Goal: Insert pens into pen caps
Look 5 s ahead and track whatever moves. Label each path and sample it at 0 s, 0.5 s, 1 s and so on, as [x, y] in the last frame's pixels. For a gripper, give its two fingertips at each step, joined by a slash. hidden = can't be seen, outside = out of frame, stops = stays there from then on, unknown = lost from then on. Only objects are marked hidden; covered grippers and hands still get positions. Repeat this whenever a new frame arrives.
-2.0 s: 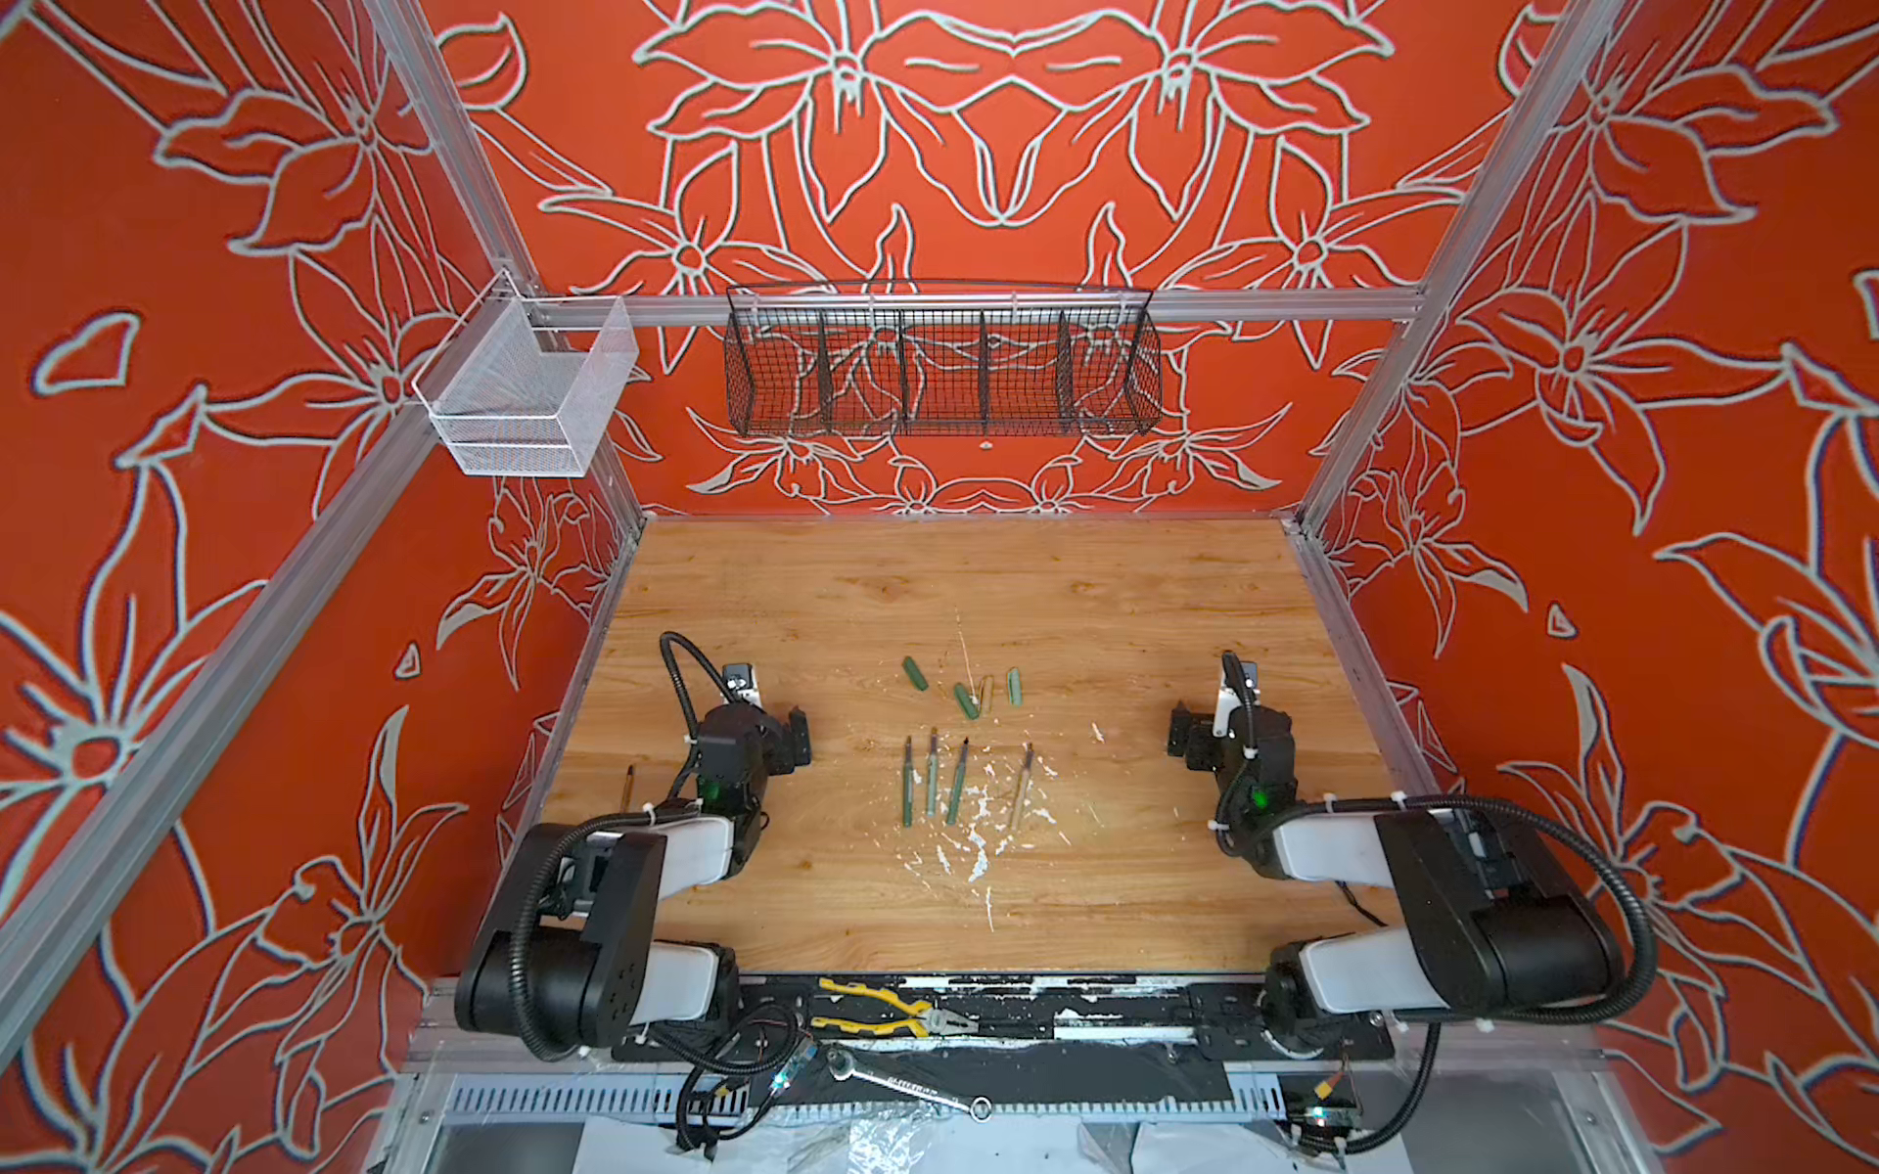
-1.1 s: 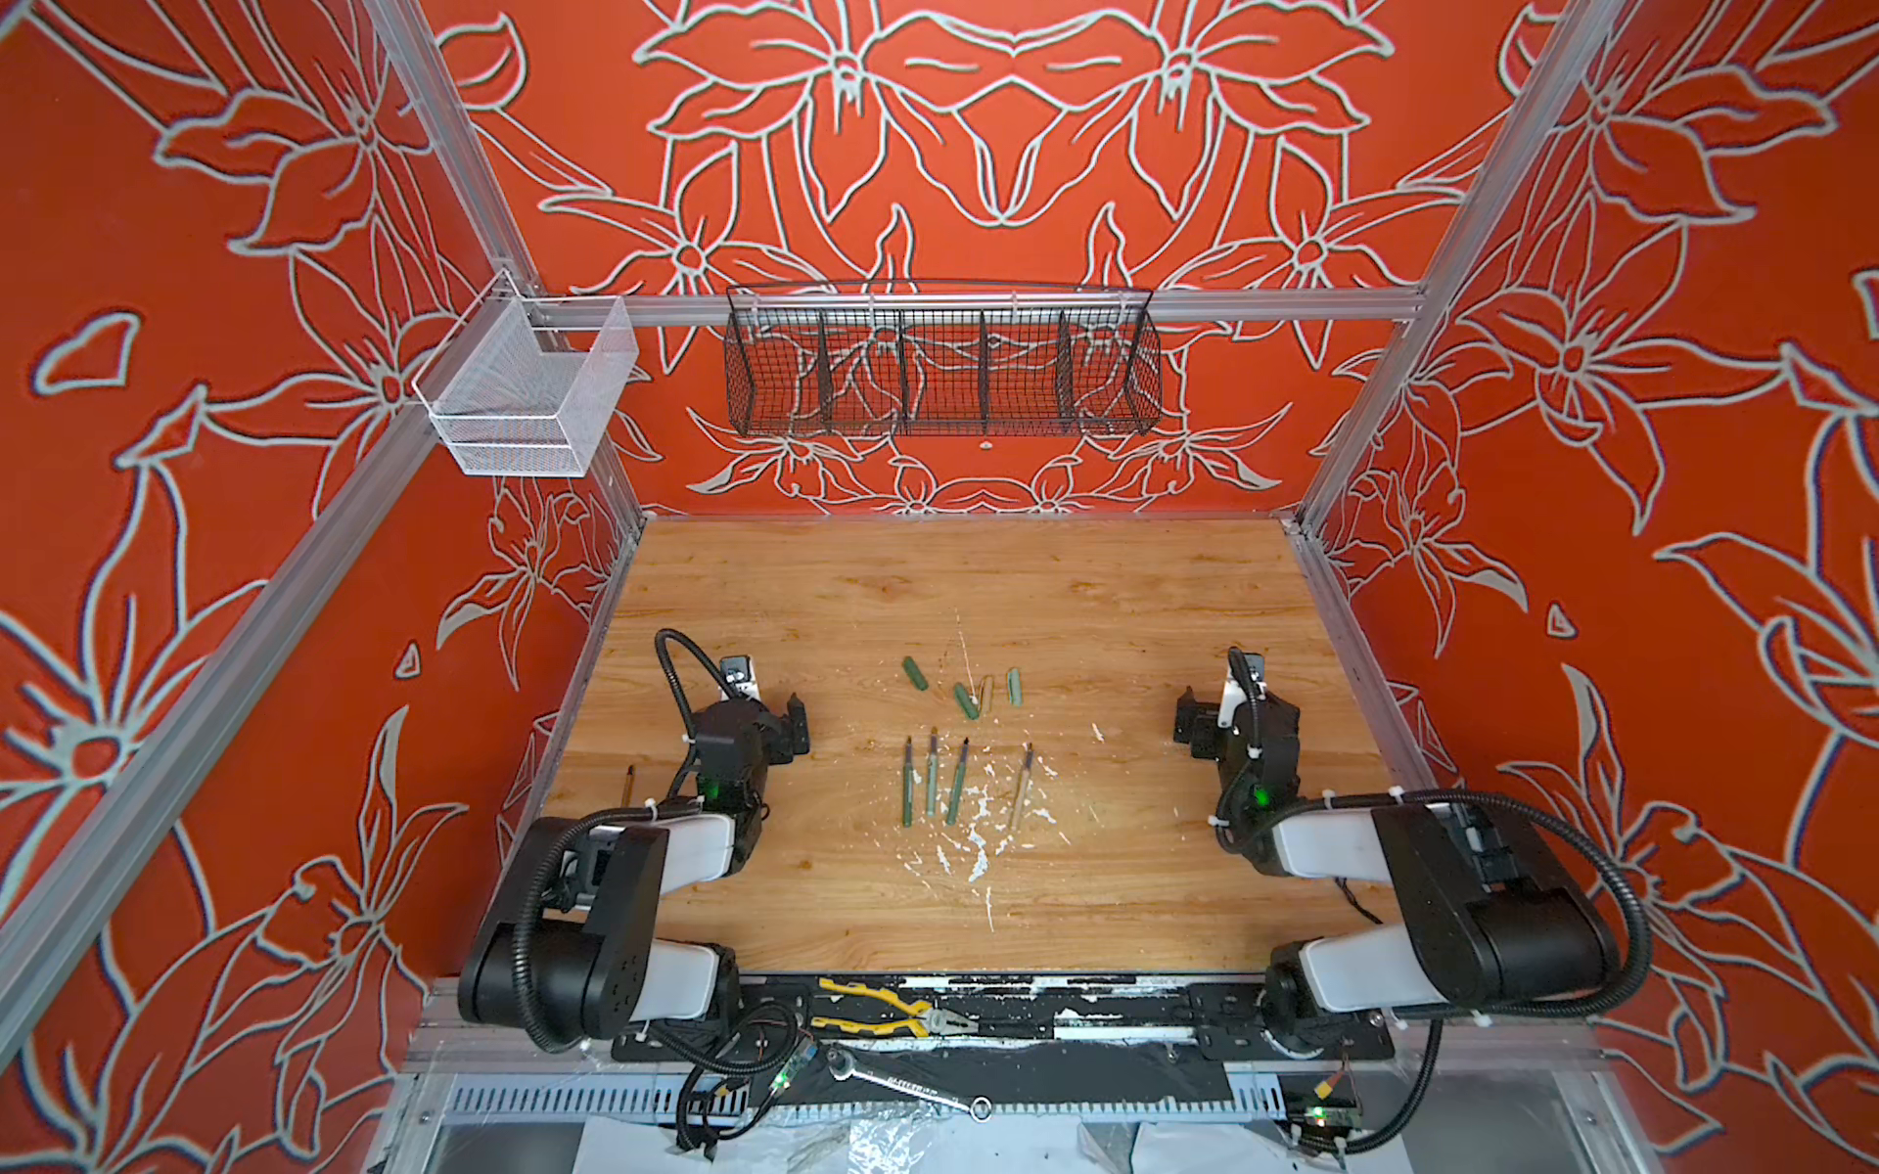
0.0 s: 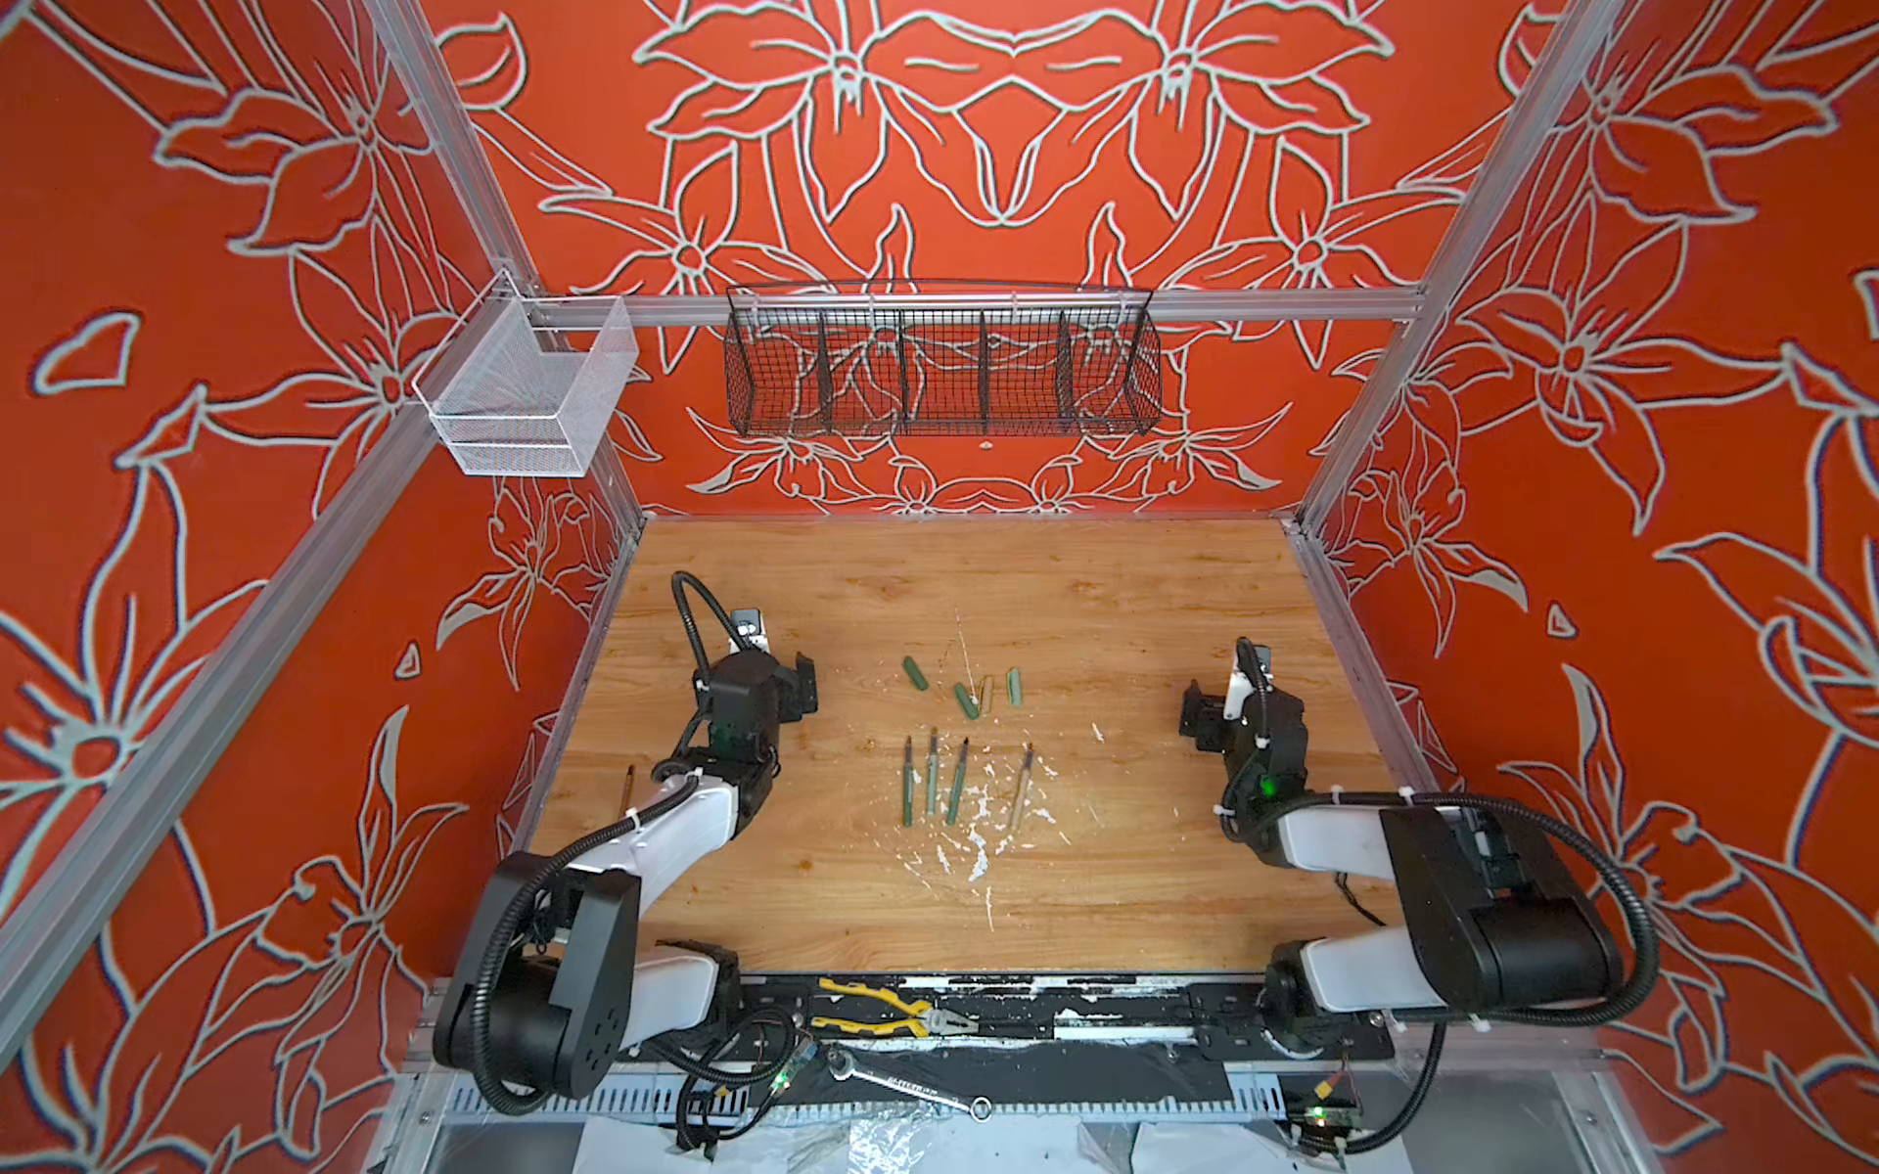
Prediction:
light green pen cap: [1016, 687] [1016, 687] [1016, 687] [1016, 687] hidden hidden hidden hidden [1022, 687] [1010, 701] [989, 722]
left gripper: [807, 657]/[796, 655] [813, 616]/[802, 602] [860, 655]/[853, 682] [940, 764]/[927, 799] [943, 797]/[926, 839] [940, 799]/[923, 841] [942, 794]/[924, 838] [959, 785]/[944, 824] [989, 751]/[978, 781] [1010, 725]/[995, 754] [1013, 710]/[1001, 737]
right gripper: [1189, 684]/[1201, 693] [1154, 634]/[1157, 669] [1085, 717]/[1091, 750] [1032, 701]/[1038, 736] [999, 681]/[1015, 712] [1002, 683]/[1023, 702] [1003, 688]/[1020, 698] [1011, 687]/[1024, 698] [1028, 704]/[1033, 716] [1016, 722]/[1019, 734] [995, 743]/[998, 754]

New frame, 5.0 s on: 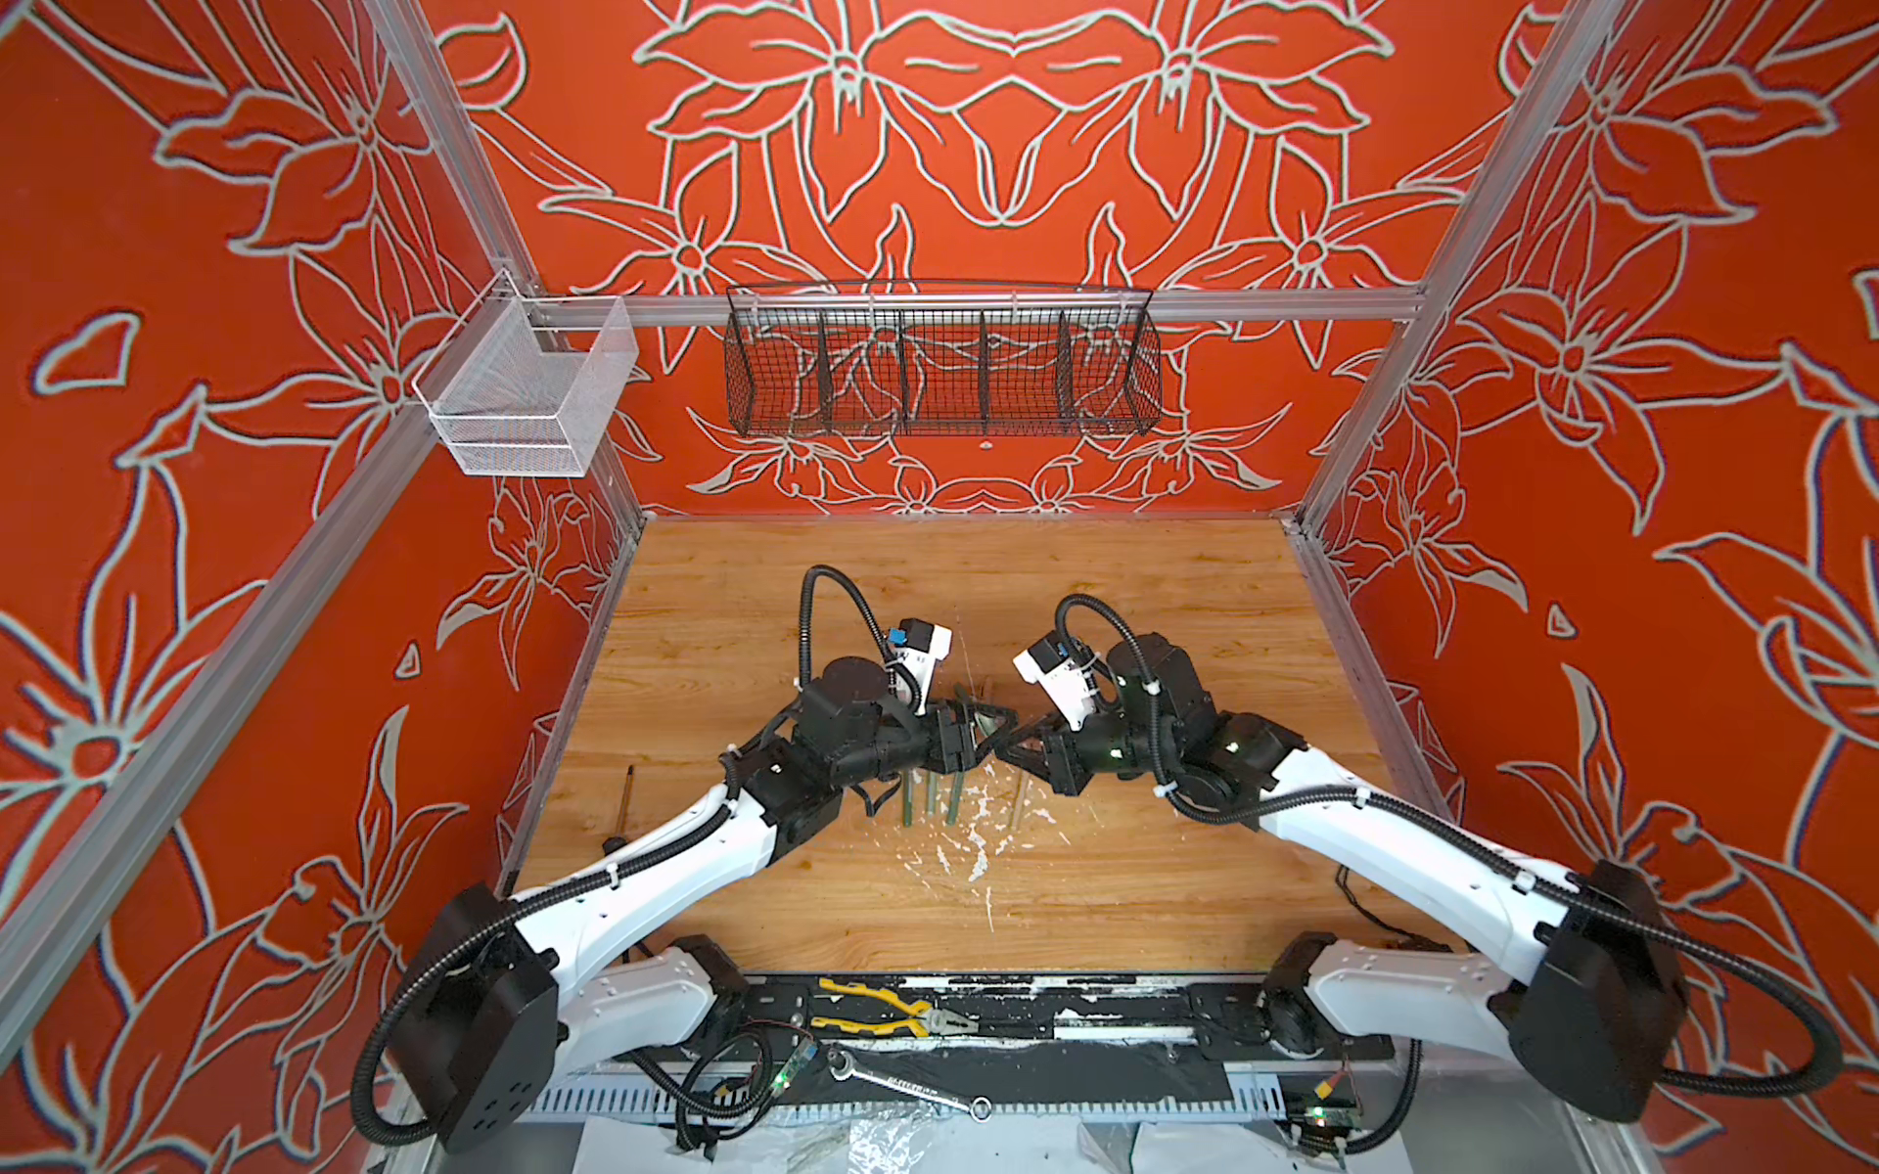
light green pen cap: [989, 722] [984, 727] [918, 711] [861, 716] [841, 729] [848, 734] [885, 734] [905, 722] [906, 716] [922, 741] [921, 748]
beige pen: [1022, 784] [1022, 784] [1022, 784] [1022, 784] hidden hidden [986, 786] [962, 797] stops
left gripper: [1013, 710]/[1001, 737] [1001, 705]/[994, 720] [925, 683]/[920, 695] [867, 683]/[861, 698] [846, 697]/[841, 712] [855, 700]/[851, 714] [893, 700]/[888, 711] [913, 690]/[908, 701] [916, 683]/[913, 694] [939, 706]/[936, 715] [938, 713]/[935, 721]
right gripper: [995, 743]/[998, 754] [988, 747]/[991, 757] [989, 741]/[996, 757] [997, 768]/[1012, 790] [1000, 802]/[1024, 807] [1007, 816]/[1020, 819] [994, 818]/[1004, 828] [979, 831]/[984, 842] [985, 845]/[987, 854] [979, 843]/[982, 852] [971, 833]/[974, 842]

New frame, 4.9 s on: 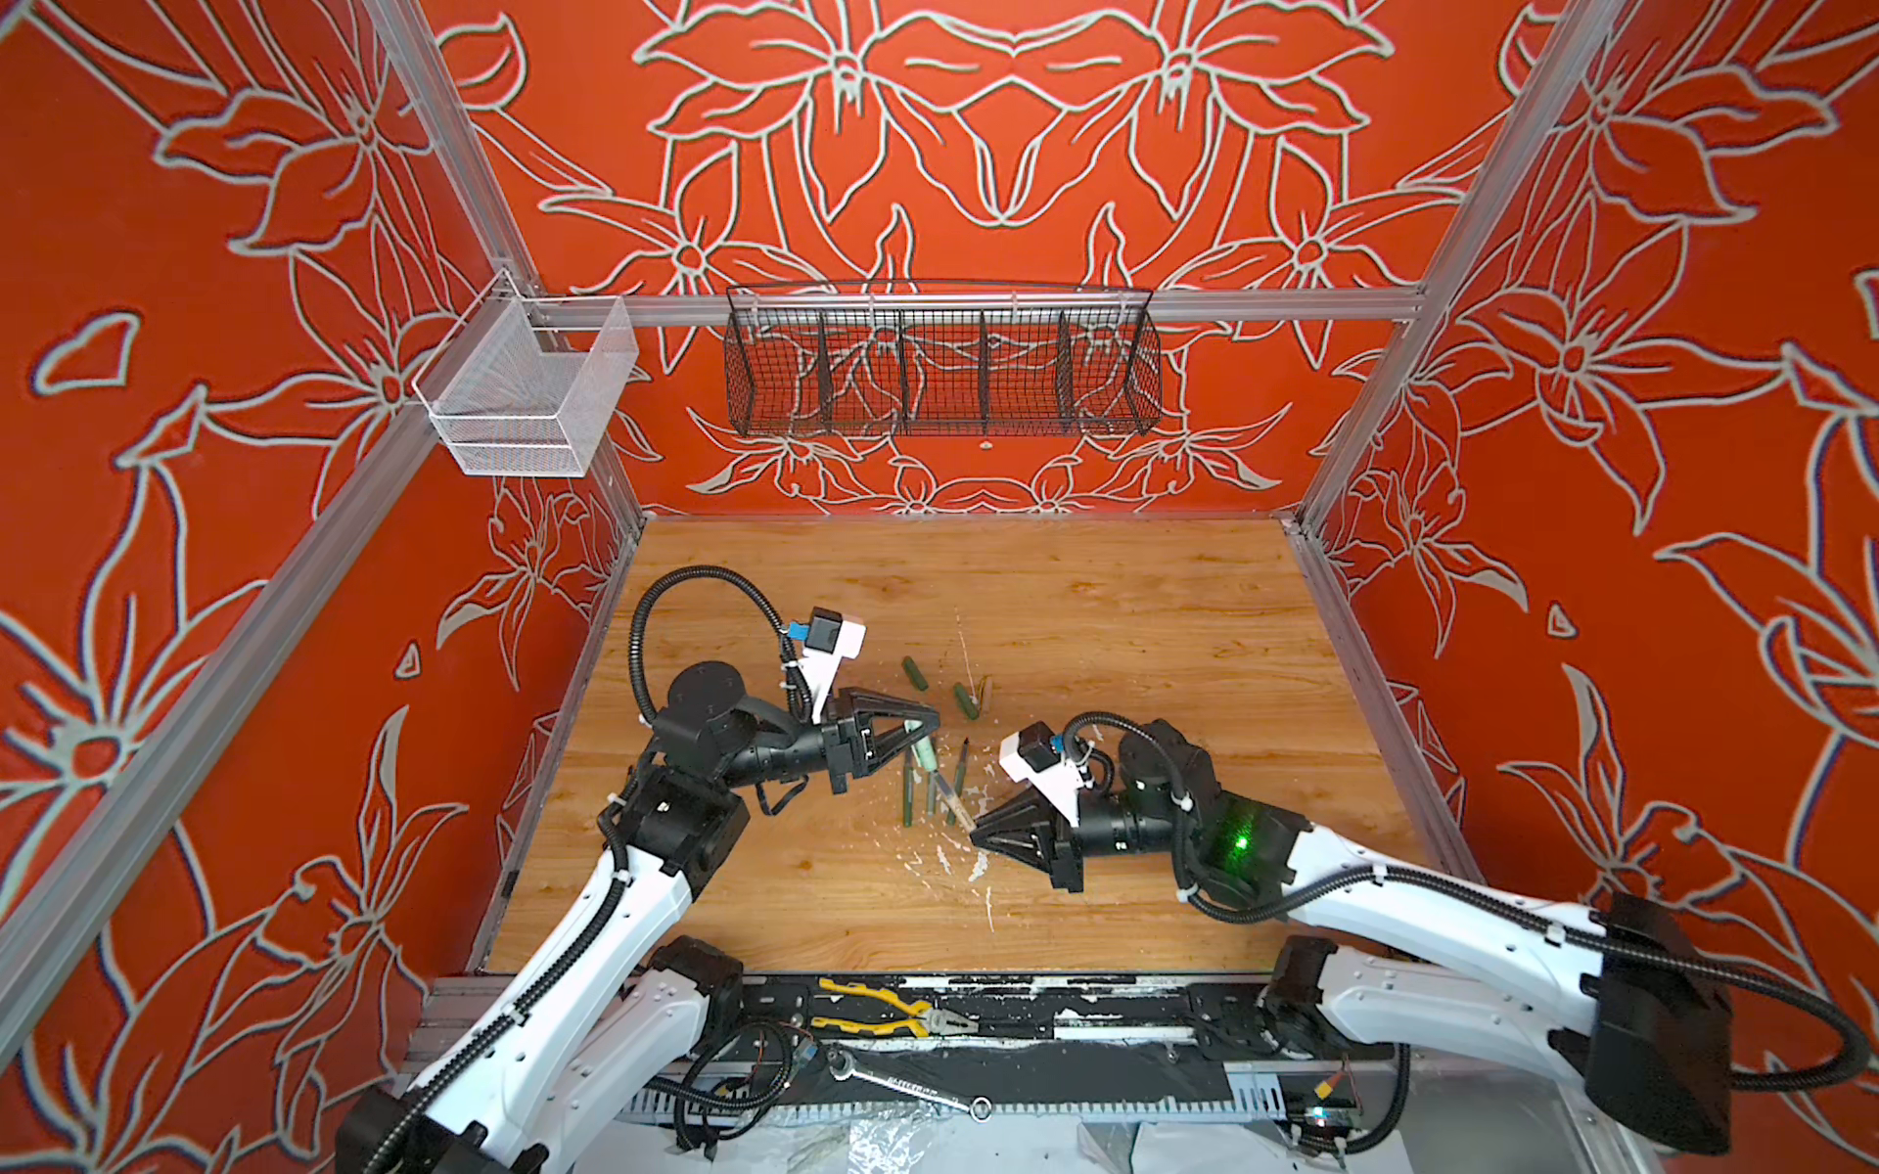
light green pen cap: [922, 748] [919, 745] [919, 745] [916, 734] [919, 734] [915, 710] [913, 696] stops
beige pen: [954, 801] [951, 795] [948, 790] [945, 778] [939, 766] [936, 748] [934, 737] stops
right gripper: [972, 834]/[975, 842] [969, 831]/[972, 839] [966, 825]/[969, 834] [963, 813]/[966, 822] [951, 795]/[954, 804] [948, 781]/[951, 790] [945, 772]/[948, 781] [944, 771]/[947, 780] [938, 768]/[941, 777] [932, 764]/[935, 773] [921, 742]/[917, 763]

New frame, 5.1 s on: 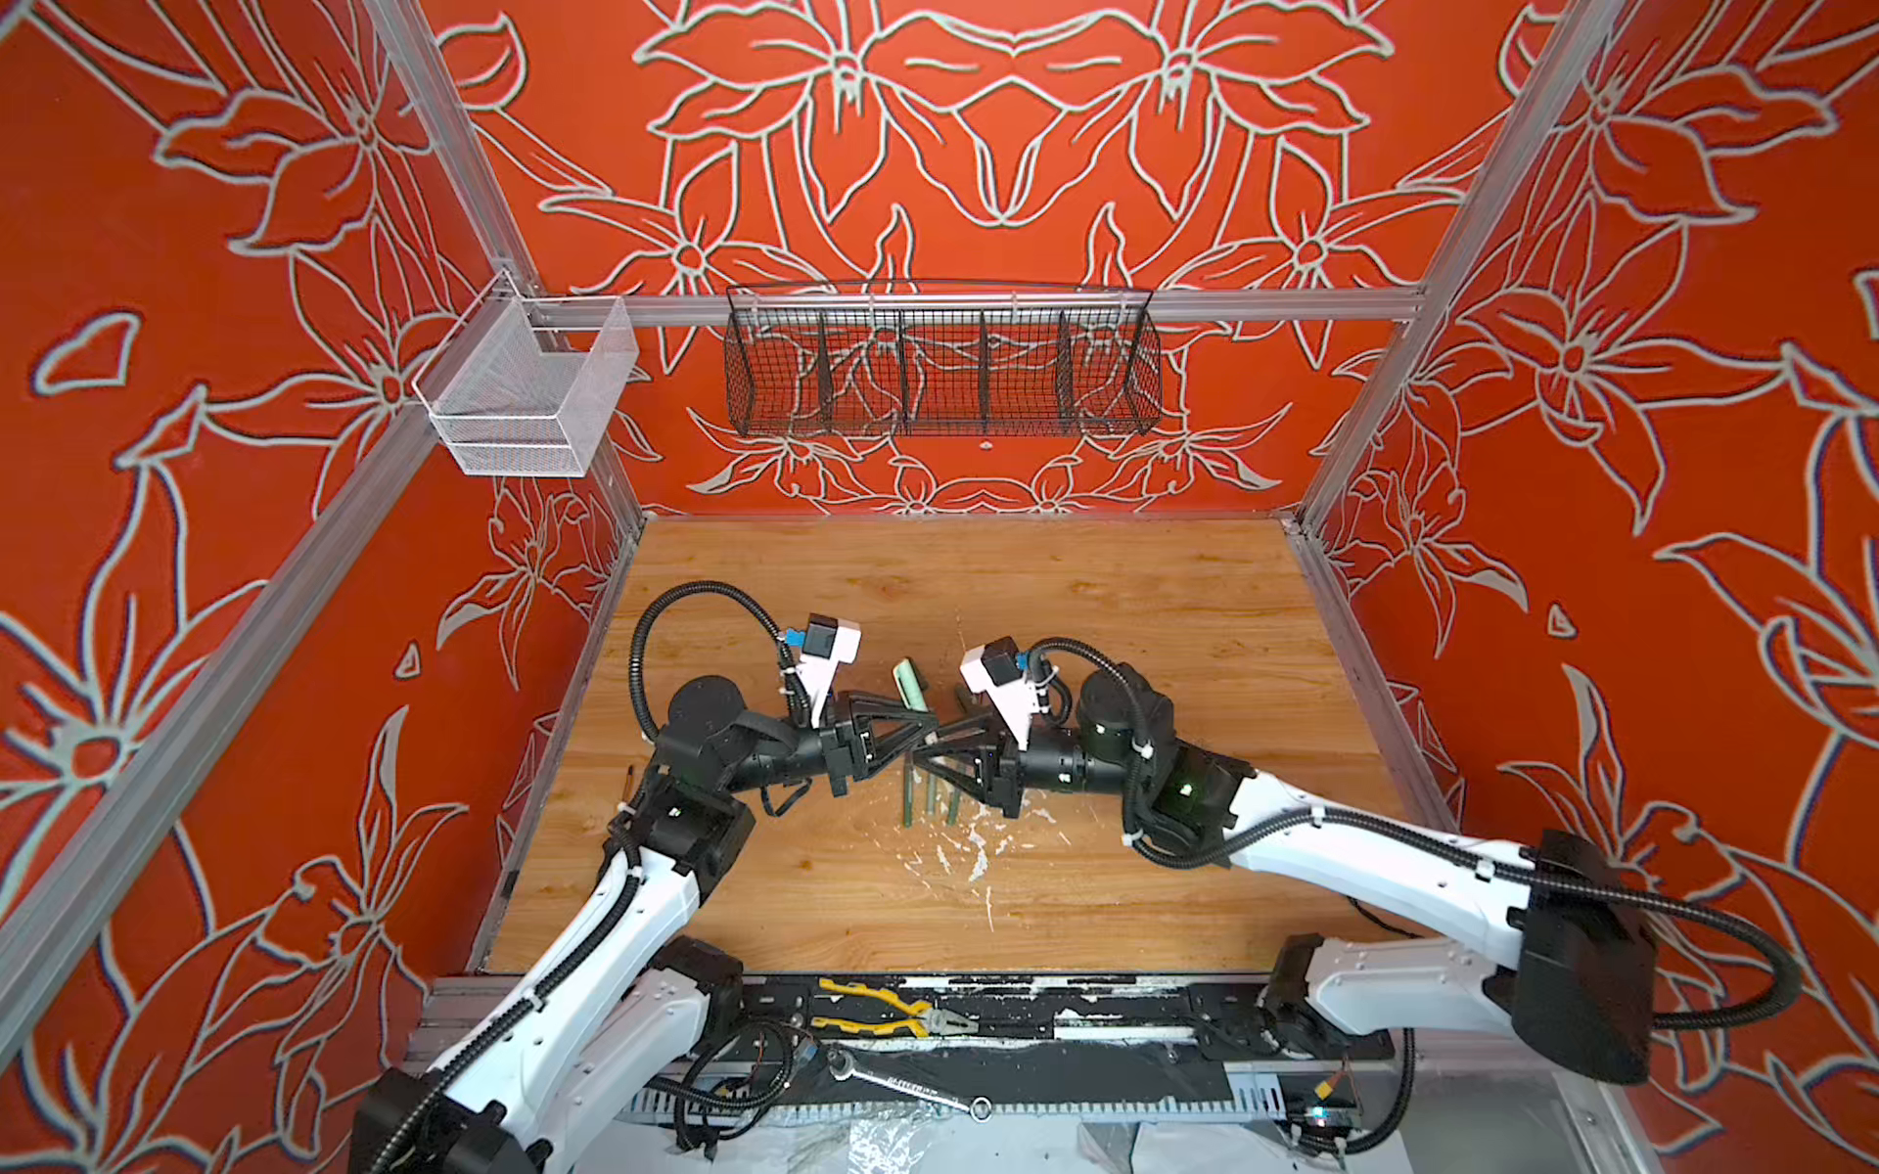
light green pen cap: [907, 684] [913, 687] [915, 701] [916, 716] [920, 715] [928, 711] [933, 704] [928, 689] [933, 682] [943, 675] [949, 677]
beige pen: [925, 728] [928, 731] [929, 741] [931, 751] [936, 750] [942, 746] [947, 740] [943, 727] [944, 721] [953, 714] [961, 715]
left gripper: [928, 710]/[936, 722] [934, 716]/[943, 728] [926, 709]/[939, 732] [919, 701]/[936, 737] [930, 717]/[938, 733] [939, 719]/[942, 731] [948, 716]/[948, 728] [949, 703]/[949, 715] [953, 697]/[953, 709] stops
right gripper: [919, 737]/[913, 760] [913, 737]/[907, 760] [916, 757]/[912, 775] [919, 778]/[916, 790] [918, 778]/[921, 788] [924, 773]/[926, 785] [927, 765]/[927, 777] [924, 750]/[924, 761] stops

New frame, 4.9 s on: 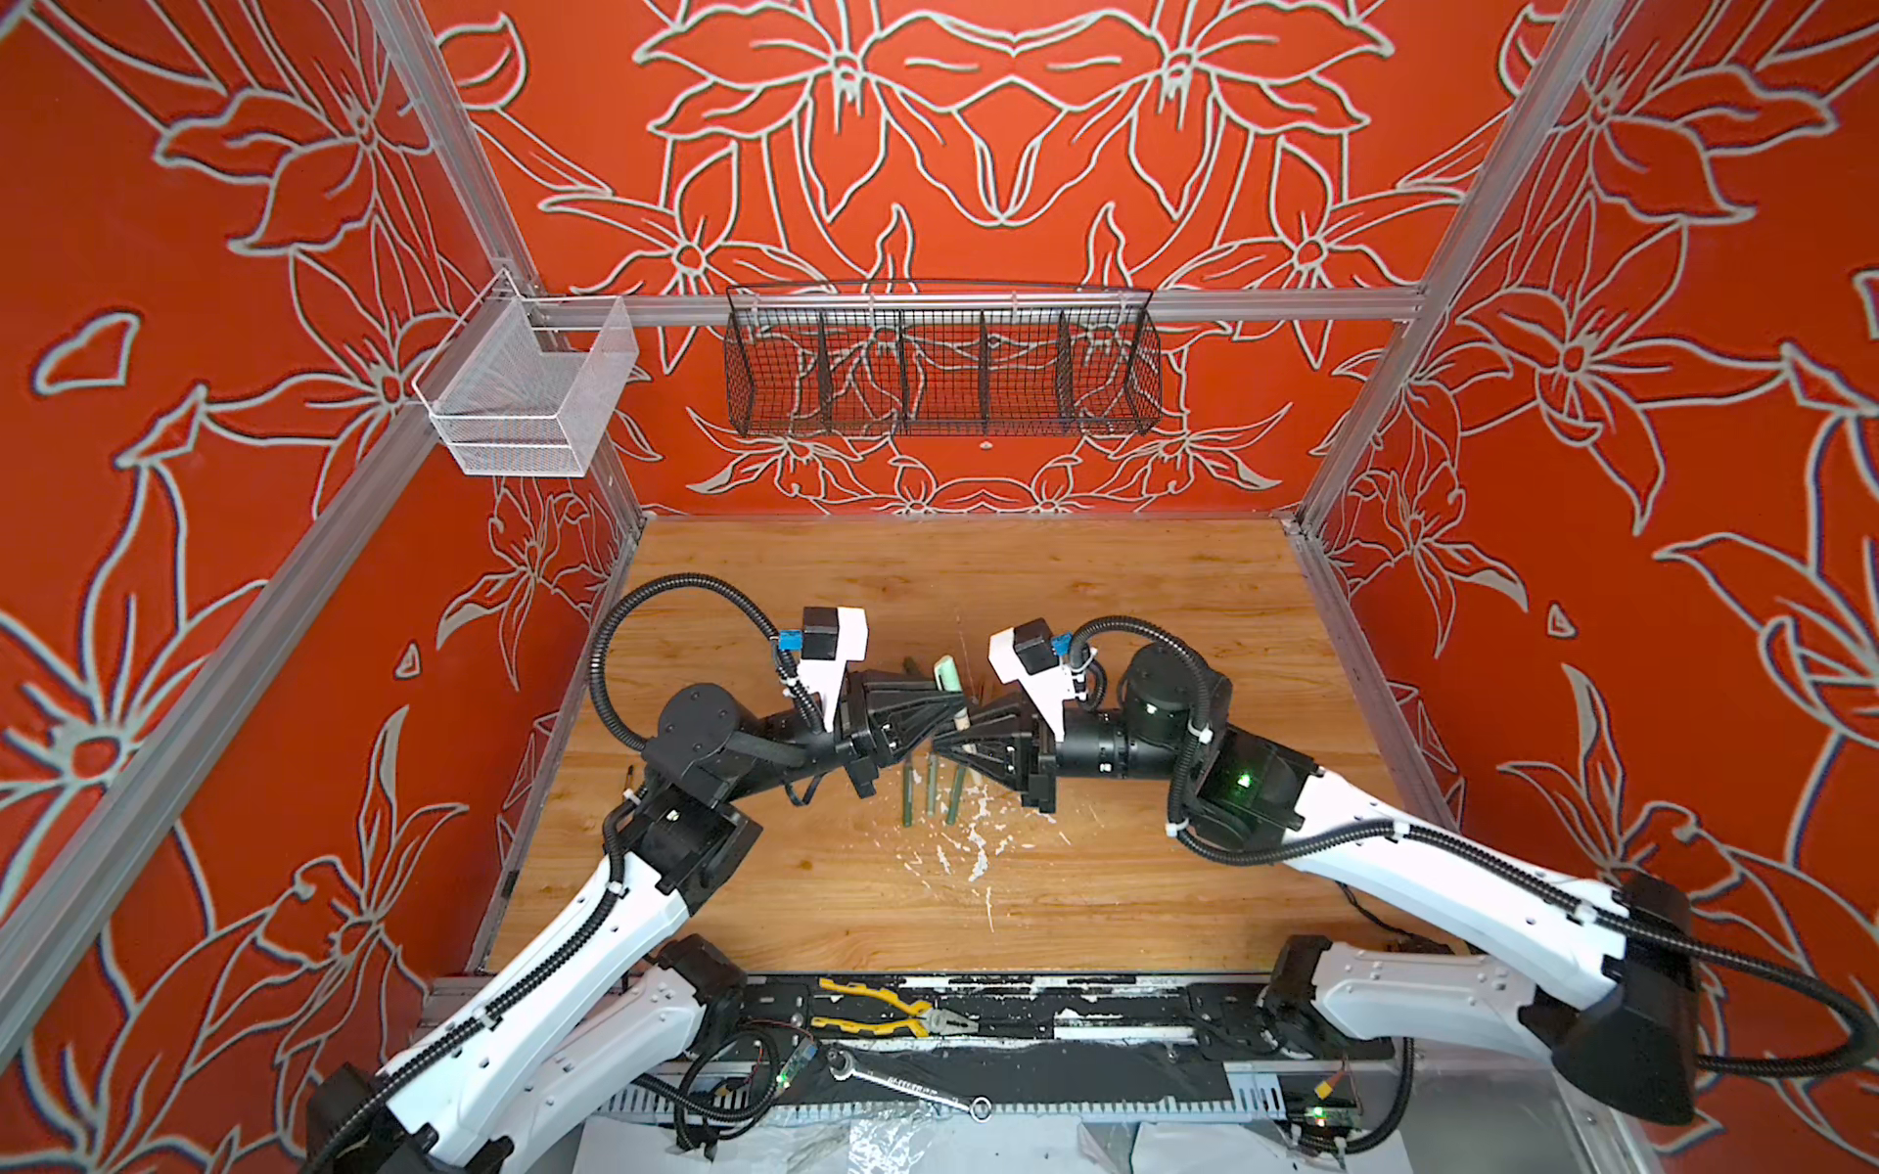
light green pen cap: [948, 678] [951, 674] [955, 670] [956, 674] [947, 712] [939, 750] [939, 769] [943, 780] [956, 789] [974, 770] [1031, 685]
beige pen: [960, 716] [964, 712] [968, 708] [970, 711] [963, 743] [956, 776] [956, 790] [961, 800] [974, 812] [993, 796] [1053, 729]
left gripper: [966, 693]/[966, 704] [963, 705]/[965, 732] [960, 718]/[964, 759] [956, 726]/[962, 777] [947, 714]/[957, 761] [939, 702]/[953, 745] [946, 724]/[951, 747] [953, 745]/[953, 759] [965, 754]/[965, 772] [958, 743]/[963, 769] [888, 699]/[921, 754]
right gripper: [934, 740]/[934, 751] [940, 738]/[940, 749] [946, 735]/[946, 747] [950, 739]/[950, 751] [941, 767]/[944, 779] [933, 795]/[938, 807] [933, 808]/[939, 820] [938, 818]/[943, 830] [949, 829]/[956, 844] [968, 810]/[978, 824] [1038, 734]/[1051, 745]

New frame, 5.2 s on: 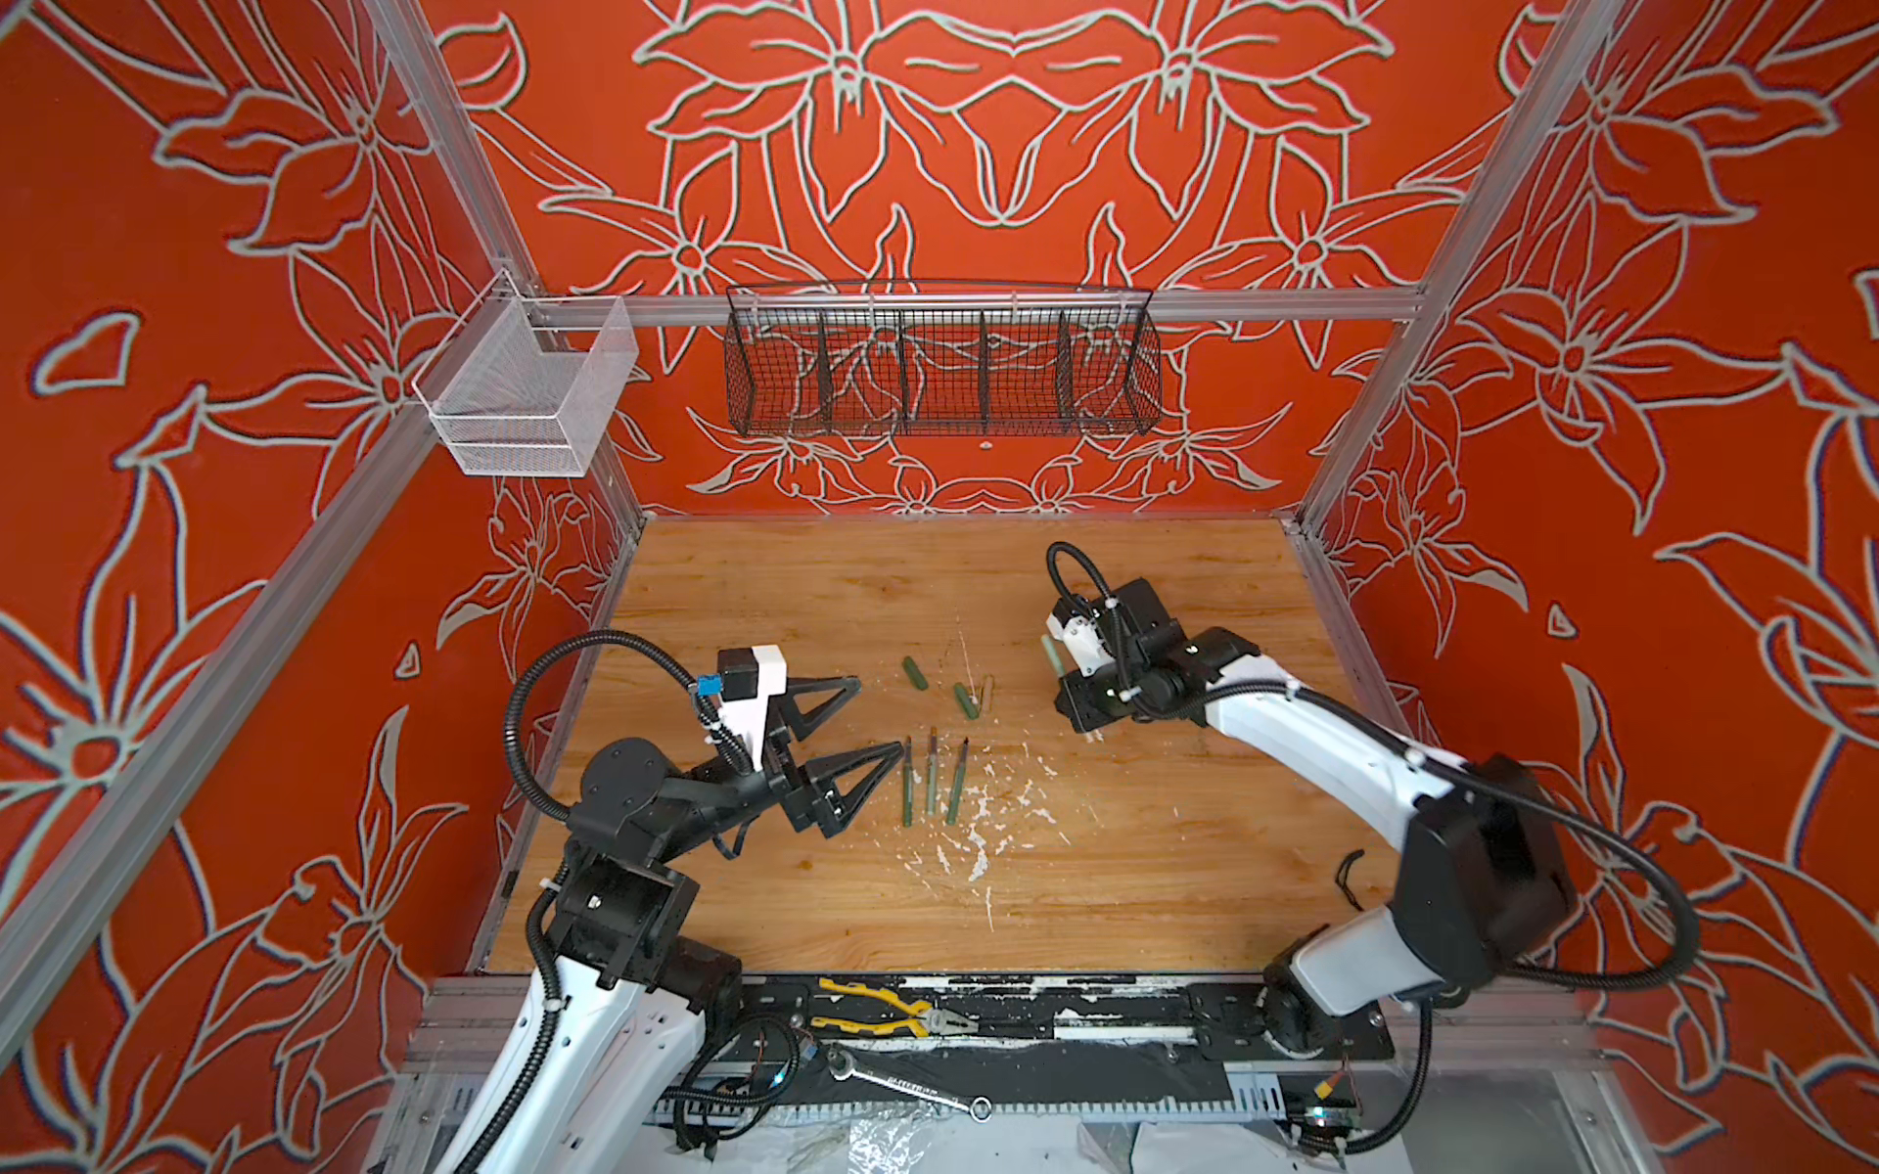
light green pen cap: [1054, 652] hidden hidden hidden [1139, 634] stops
beige pen: [1077, 701] [1139, 663] [1133, 660] hidden [1133, 660] stops
left gripper: [860, 681]/[904, 748] [869, 684]/[913, 737] [872, 681]/[916, 728] [840, 686]/[899, 725] [794, 689]/[865, 713] [784, 690]/[857, 710] [784, 690]/[857, 710] [784, 690]/[857, 710] [791, 697]/[862, 717] [855, 714]/[901, 731] [932, 734]/[948, 746]
right gripper: [1066, 704]/[1080, 713] [1130, 666]/[1145, 666] [1124, 666]/[1151, 666] [1046, 686]/[1063, 708] [967, 772]/[987, 794] [946, 792]/[969, 806] [945, 804]/[964, 809] [948, 812]/[961, 815] [951, 815]/[962, 818] [948, 803]/[957, 808] [943, 786]/[949, 794]

